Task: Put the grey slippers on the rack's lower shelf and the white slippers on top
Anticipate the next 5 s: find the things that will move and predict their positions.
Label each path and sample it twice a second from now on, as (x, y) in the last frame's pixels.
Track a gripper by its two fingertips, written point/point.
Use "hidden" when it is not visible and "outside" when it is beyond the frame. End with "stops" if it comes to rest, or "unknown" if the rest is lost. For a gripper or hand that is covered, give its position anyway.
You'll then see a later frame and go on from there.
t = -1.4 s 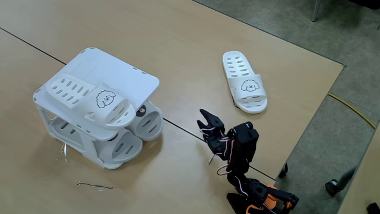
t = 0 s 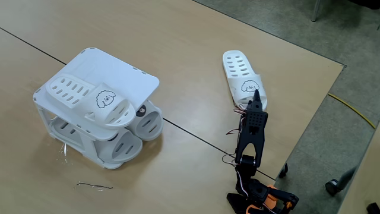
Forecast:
white slipper with dog face: (245, 82) (244, 81) (244, 77) (251, 57) (256, 23) (171, 56) (126, 71) (112, 75) (111, 75) (112, 76) (114, 77)
gripper: (256, 89)/(251, 95) (257, 79)/(253, 85) (247, 71)/(244, 76) (253, 48)/(253, 49) (259, 18)/(259, 18) (173, 40)/(173, 40) (135, 61)/(135, 61) (121, 62)/(121, 63) (120, 61)/(120, 71) (125, 65)/(125, 77) (132, 70)/(133, 82)

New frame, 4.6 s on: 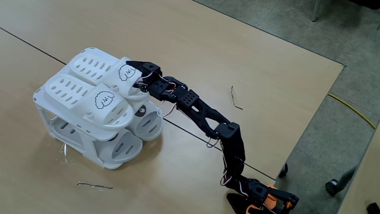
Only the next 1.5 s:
gripper: (127, 64)/(127, 77) (133, 70)/(134, 83) (152, 64)/(152, 65) (194, 89)/(194, 89)

